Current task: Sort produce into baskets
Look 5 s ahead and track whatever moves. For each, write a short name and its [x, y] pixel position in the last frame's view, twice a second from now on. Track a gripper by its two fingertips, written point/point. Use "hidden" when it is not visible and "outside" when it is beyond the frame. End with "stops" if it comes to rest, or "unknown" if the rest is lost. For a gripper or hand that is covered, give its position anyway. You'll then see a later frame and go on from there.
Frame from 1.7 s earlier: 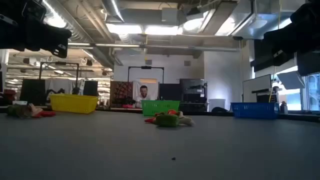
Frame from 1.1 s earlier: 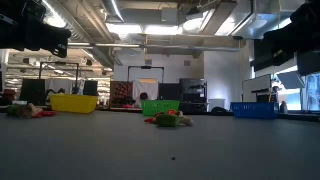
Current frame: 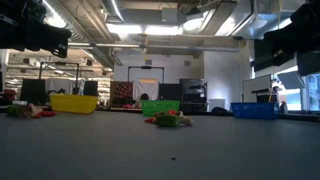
robot's left gripper: [69, 33]/[69, 33] [73, 10]/[73, 10] outside [82, 5]/[82, 5] [116, 7]/[116, 7] [131, 32]/[132, 30] [143, 49]/[149, 45] [151, 63]/[158, 59] [153, 73]/[160, 70] [151, 87]/[158, 86] [159, 108]/[167, 109]
robot's right gripper: [265, 38]/[265, 38] [265, 38]/[265, 38] [263, 38]/[263, 39] [261, 39]/[261, 39] [255, 42]/[255, 42] [251, 43]/[251, 43] [250, 51]/[252, 53] [248, 48]/[251, 51] [249, 45]/[251, 48] [248, 42]/[248, 47] [248, 43]/[248, 47]

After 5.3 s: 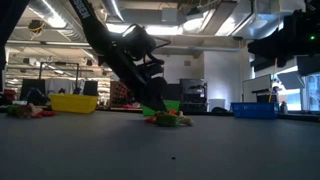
small red chili pepper: [159, 115] [159, 115] [159, 115] [159, 115] hidden hidden hidden [141, 70] [122, 70] [94, 79] hidden
robot's left gripper: [158, 110]/[165, 111] [157, 112]/[161, 113] [157, 111]/[161, 112] [159, 112]/[162, 113] [160, 117]/[164, 118] [161, 118]/[163, 118] [162, 110]/[163, 110] [148, 78]/[149, 78] [115, 71]/[117, 70] [88, 79]/[90, 80] [74, 86]/[76, 87]

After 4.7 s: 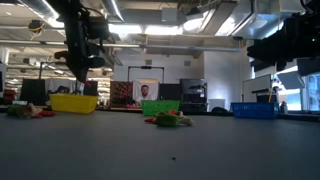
robot's left gripper: [81, 82]/[83, 82] [74, 88]/[77, 89] [75, 87]/[82, 90] [96, 85]/[102, 85] [125, 73]/[131, 71] [145, 78]/[151, 76] [153, 99]/[160, 98] [155, 109]/[162, 108] [157, 114]/[164, 114] [157, 117]/[160, 117] [159, 112]/[160, 112]

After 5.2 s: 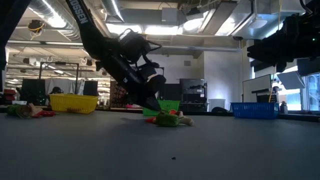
dark green chili pepper: [162, 111] [147, 82] [120, 70] [98, 74] [89, 84] [80, 96] hidden hidden hidden hidden hidden
robot's left gripper: [158, 109]/[159, 108] [147, 79]/[149, 79] [116, 66]/[117, 66] [92, 74]/[94, 75] [85, 84]/[87, 84] [77, 96]/[79, 97] [75, 97]/[78, 98] [80, 89]/[86, 91] [100, 77]/[106, 75] [91, 81]/[96, 78] [58, 98]/[64, 99]

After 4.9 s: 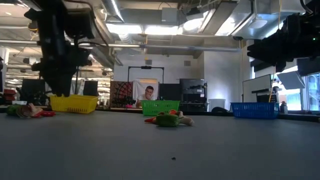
red chili pepper: [46, 114] [46, 114] [46, 114] [46, 114] [59, 114] [61, 114] [64, 111] [82, 93] [90, 76] [85, 82] [84, 85]
round red and white produce piece: [35, 111] [35, 111] [36, 111] [36, 111] [42, 112] [39, 112] [41, 112] stops
robot's left gripper: [60, 97]/[66, 97] [54, 104]/[60, 106] [47, 112]/[54, 114] [45, 113]/[52, 116] [47, 114]/[53, 116] [55, 115]/[55, 115] [59, 112]/[60, 112] [76, 95]/[77, 95] [86, 79]/[87, 79] [81, 86]/[83, 86] [79, 87]/[81, 88]

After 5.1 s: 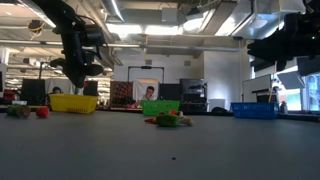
round red and white produce piece: [42, 112] [42, 112] [42, 112] [42, 112] [42, 112] [41, 113] [43, 113] [57, 107] [86, 93] [120, 71] [156, 44]
robot's left gripper: [79, 87]/[82, 88] [81, 86]/[87, 86] [83, 88]/[89, 86] [76, 93]/[85, 90] [68, 101]/[78, 100] [47, 105]/[54, 107] [37, 116]/[43, 118] [45, 116]/[46, 117] [68, 104]/[69, 104] [125, 79]/[126, 78] [157, 50]/[157, 47]
robot's right gripper: [247, 47]/[248, 53] [247, 48]/[247, 53] [248, 46]/[247, 51] [248, 48]/[247, 53] [248, 48]/[247, 53] [248, 48]/[247, 53] [248, 45]/[247, 51] [250, 43]/[248, 49] [250, 44]/[248, 50] [253, 41]/[248, 50] [252, 36]/[246, 44]

